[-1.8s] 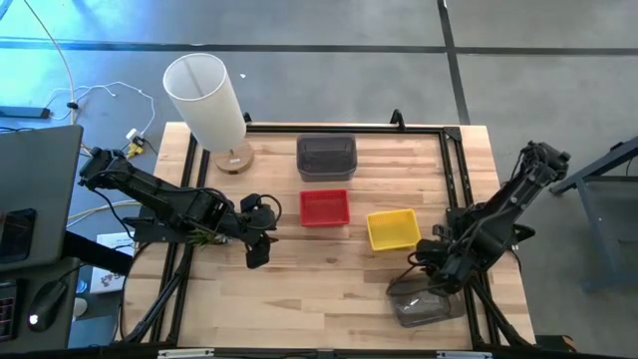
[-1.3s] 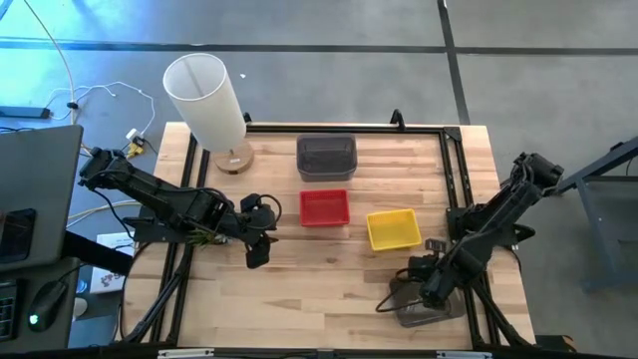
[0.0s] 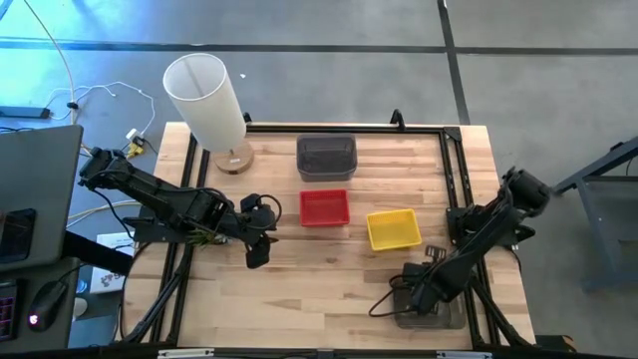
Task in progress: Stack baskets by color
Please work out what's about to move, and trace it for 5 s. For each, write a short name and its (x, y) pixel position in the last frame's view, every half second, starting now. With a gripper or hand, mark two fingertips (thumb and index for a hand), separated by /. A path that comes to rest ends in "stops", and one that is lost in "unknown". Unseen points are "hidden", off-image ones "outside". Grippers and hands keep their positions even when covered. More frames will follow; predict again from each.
translucent gray basket: (429, 304) (417, 302) (400, 298) (376, 260) (356, 205) (341, 154) (333, 124) (331, 106) (330, 118) (333, 138) (330, 146)
hand on the right: outside outside outside outside outside outside outside (396, 354)/(392, 341) (379, 344)/(370, 326) (372, 342)/(362, 326) (367, 340)/(358, 325)
robot's left gripper: (276, 230)/(277, 240) (276, 230)/(277, 240) (276, 230)/(277, 239) (277, 226)/(278, 236) (278, 206)/(280, 216) stops
robot's right gripper: (424, 283)/(425, 277) (421, 279)/(421, 279) (405, 271)/(405, 271) (381, 238)/(381, 238) (361, 178)/(361, 178) (343, 126)/(343, 126) (337, 91)/(337, 91) (340, 82)/(340, 82) (332, 97)/(332, 97) (333, 121)/(333, 121) (332, 130)/(332, 130)

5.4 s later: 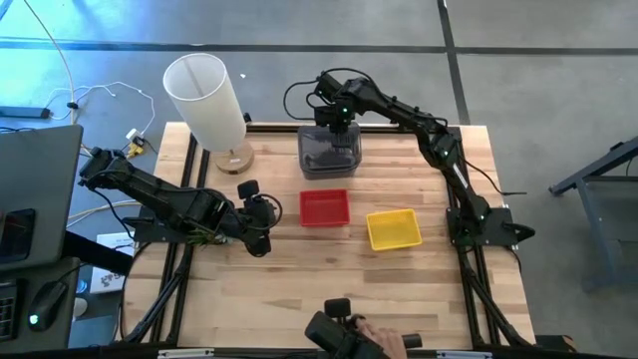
hand on the right: (366, 337)/(357, 320) (367, 334)/(360, 315) (372, 337)/(365, 319) (378, 340)/(371, 322) outside outside outside outside outside outside outside
robot's left gripper: (276, 209)/(278, 219) (275, 209)/(277, 219) (275, 209)/(277, 219) (275, 209)/(277, 219) (275, 209)/(277, 219) (273, 209)/(275, 219) (270, 214)/(272, 222) (269, 215)/(270, 224) (266, 223)/(264, 232) (261, 219)/(260, 227) (258, 211)/(257, 220)
robot's right gripper: (332, 132)/(332, 130) (333, 129)/(333, 122) (333, 129)/(333, 129) (339, 131)/(339, 131) (340, 130)/(340, 125) (347, 127)/(348, 120) (350, 139)/(351, 132) (354, 151)/(355, 145) (373, 161)/(374, 155) (392, 176)/(394, 169) (403, 186)/(404, 180)

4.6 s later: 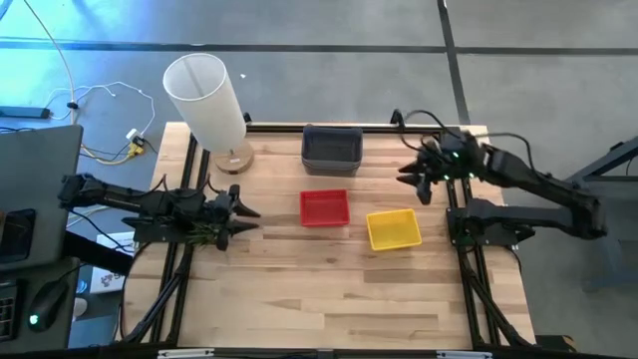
robot's left gripper: (260, 218)/(259, 226) (258, 209)/(256, 218) stops
robot's right gripper: (396, 178)/(397, 172) (402, 189)/(403, 183) (397, 202)/(398, 196) stops

